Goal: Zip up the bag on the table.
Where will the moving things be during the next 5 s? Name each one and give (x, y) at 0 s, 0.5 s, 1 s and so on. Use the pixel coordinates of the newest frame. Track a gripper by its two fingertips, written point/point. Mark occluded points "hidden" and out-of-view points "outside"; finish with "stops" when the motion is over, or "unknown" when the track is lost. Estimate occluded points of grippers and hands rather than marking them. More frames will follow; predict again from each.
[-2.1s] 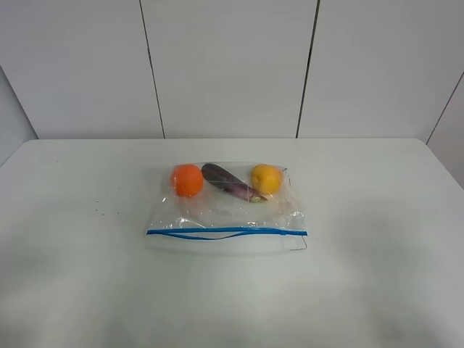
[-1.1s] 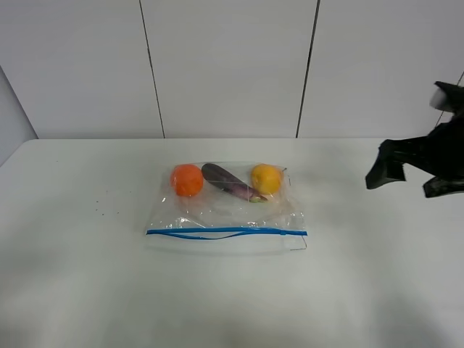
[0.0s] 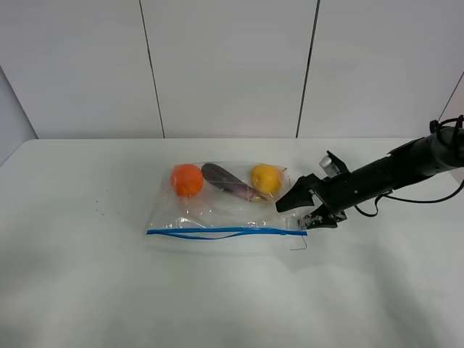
clear zip bag with blue zipper: (227, 202) (227, 202) (225, 198) (222, 190) (217, 180) (215, 175) stops
orange: (186, 180) (186, 180) (186, 178) (188, 172) (189, 166) stops
right gripper: (277, 209)/(299, 225) (276, 212)/(288, 225) (281, 217)/(283, 223) (277, 208)/(279, 214) (267, 190)/(268, 195) (261, 180)/(262, 185) (261, 178)/(262, 183) (260, 175)/(261, 180) stops

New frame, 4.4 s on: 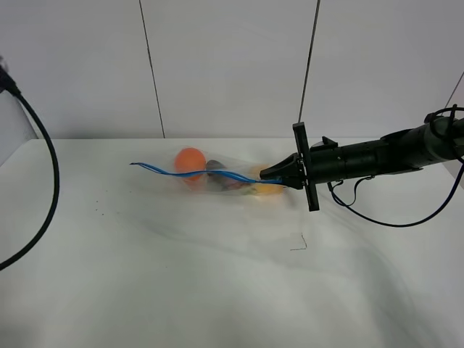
left gripper: outside (114, 1)/(128, 51) (186, 90)/(188, 135) (207, 123)/(214, 166) (223, 146)/(228, 186) (243, 155)/(249, 194) (257, 159)/(262, 196) (259, 160)/(263, 194) (260, 168)/(263, 194) (261, 176)/(263, 191) (261, 181)/(262, 187)

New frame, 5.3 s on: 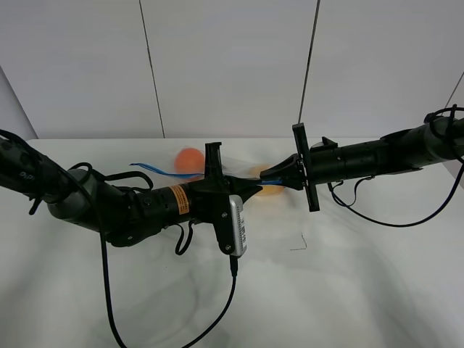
left gripper: (261, 182)/(262, 187) (244, 176)/(246, 181) (206, 163)/(208, 167) (180, 157)/(182, 161) (159, 154)/(161, 158) (141, 151)/(144, 156) (124, 140)/(134, 166) (110, 146)/(123, 179) (105, 170)/(96, 187) (99, 191)/(65, 192) (75, 194)/(34, 196)

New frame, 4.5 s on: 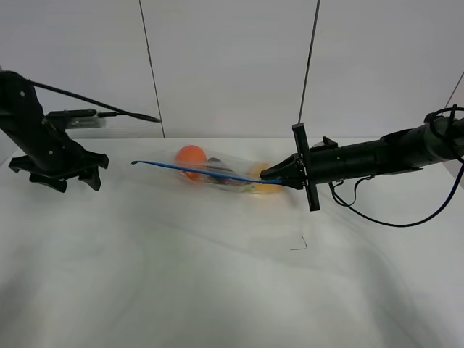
clear zip bag with blue zipper: (215, 171) (215, 171) (215, 171) (215, 172) (215, 172) (215, 172) (214, 174) (213, 187) (212, 201) stops
orange: (191, 161) (191, 161) (191, 162) (191, 162) (191, 162) (191, 162) (191, 163) (189, 166) (187, 169) stops
purple eggplant: (225, 174) (225, 174) (225, 174) (225, 175) (225, 175) (225, 175) (225, 176) (225, 180) (225, 184) stops
yellow pear: (265, 178) (265, 178) (266, 179) (266, 179) (266, 179) (266, 179) (265, 181) (264, 185) (263, 189) stops
left gripper: (98, 191)/(64, 192) (75, 194)/(34, 196) outside outside outside outside outside outside outside outside outside
right gripper: (260, 173)/(261, 178) (260, 173)/(261, 178) (260, 173)/(261, 178) (260, 173)/(261, 178) (260, 173)/(261, 178) (260, 173)/(261, 178) (259, 170)/(263, 185) (265, 167)/(279, 197) (301, 162)/(333, 187) (353, 157)/(402, 159) (388, 196)/(445, 198)

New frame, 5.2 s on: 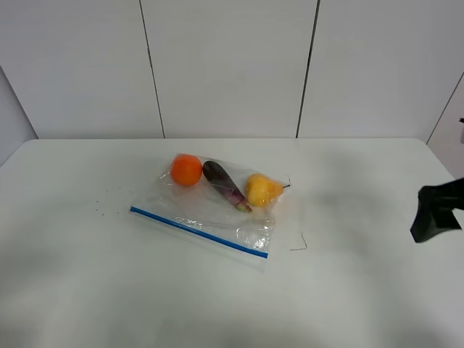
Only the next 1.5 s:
right gripper: (417, 241)/(463, 244) (455, 273)/(463, 277) outside outside

